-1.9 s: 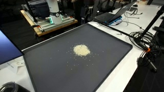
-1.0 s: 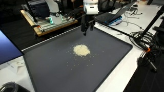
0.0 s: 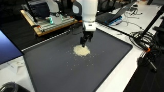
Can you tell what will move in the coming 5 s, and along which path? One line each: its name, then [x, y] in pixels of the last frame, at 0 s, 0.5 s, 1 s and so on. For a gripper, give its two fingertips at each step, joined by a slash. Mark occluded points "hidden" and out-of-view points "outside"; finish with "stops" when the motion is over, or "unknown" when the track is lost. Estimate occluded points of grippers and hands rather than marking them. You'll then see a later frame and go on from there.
gripper: [83, 47]/[89, 42] [84, 51]/[90, 46] [83, 54]/[89, 49] [84, 55]/[88, 51] [86, 54]/[87, 52] [87, 53]/[87, 53] [87, 53]/[87, 53] [86, 54]/[89, 50] [86, 51]/[91, 46] [89, 44]/[94, 42] [89, 41]/[95, 41]

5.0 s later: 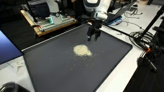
gripper: [89, 41]/[95, 41] [88, 40]/[94, 41] [82, 36]/[89, 36] [75, 29]/[83, 28] [74, 26]/[81, 23] [71, 20]/[79, 15] [71, 27]/[79, 21] [69, 36]/[78, 28] [76, 43]/[84, 35] [78, 45]/[84, 36] [88, 45]/[88, 35]

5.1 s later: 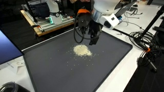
gripper: [90, 45]/[89, 35] [95, 43]/[90, 34] [101, 42]/[94, 35] [98, 39]/[90, 33] [93, 35]/[86, 29] [91, 31]/[83, 27] [88, 28]/[80, 25] [85, 25]/[80, 22] [79, 24]/[77, 21] [76, 25]/[77, 21] [74, 29]/[77, 24]

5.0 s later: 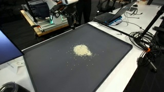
gripper: [74, 29]/[77, 24] [76, 37]/[81, 32] [76, 43]/[81, 39] [77, 46]/[81, 42] [76, 48]/[81, 43] [76, 50]/[80, 45] [77, 51]/[81, 46] [78, 50]/[80, 48] [79, 49]/[80, 49] stops

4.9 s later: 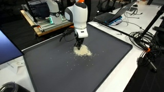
gripper: [79, 49]/[79, 49] [79, 49]/[80, 49] [78, 49]/[80, 46] [78, 43]/[82, 39] [83, 36]/[87, 34] [86, 31]/[90, 31] [90, 25]/[93, 26] [95, 21]/[97, 23] [100, 26]/[101, 25] [98, 32]/[99, 28] [94, 39]/[98, 33]

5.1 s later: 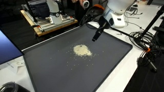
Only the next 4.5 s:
gripper: [93, 41]/[97, 34] [85, 47]/[91, 39] [80, 54]/[86, 44] [74, 58]/[79, 47] [69, 56]/[75, 45] [64, 50]/[71, 41] [64, 43]/[71, 35] [68, 35]/[75, 29] [72, 30]/[79, 25] [76, 27]/[82, 25]

